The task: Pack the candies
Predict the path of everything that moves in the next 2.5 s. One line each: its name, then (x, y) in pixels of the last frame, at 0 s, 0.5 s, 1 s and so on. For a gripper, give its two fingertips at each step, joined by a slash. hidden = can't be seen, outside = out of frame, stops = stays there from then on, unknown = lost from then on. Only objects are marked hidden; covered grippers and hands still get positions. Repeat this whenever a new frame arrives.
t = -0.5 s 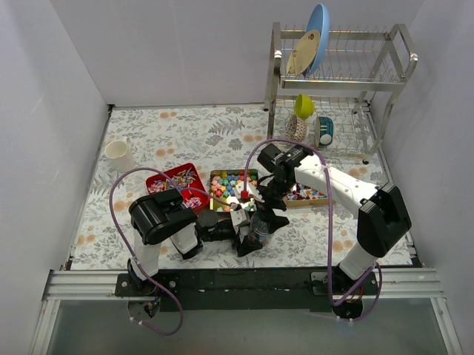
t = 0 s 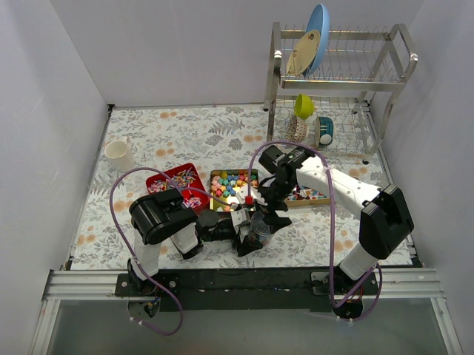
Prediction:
robot's left gripper: (256, 223)/(262, 245) (256, 223)/(262, 245) (256, 223)/(262, 246) (256, 223)/(262, 246) (242, 225)/(252, 246) (233, 211)/(242, 239)
robot's right gripper: (271, 233)/(257, 212) (270, 233)/(256, 213) (266, 235)/(257, 214) (260, 234)/(255, 213) (259, 234)/(256, 211) (260, 217)/(261, 193)

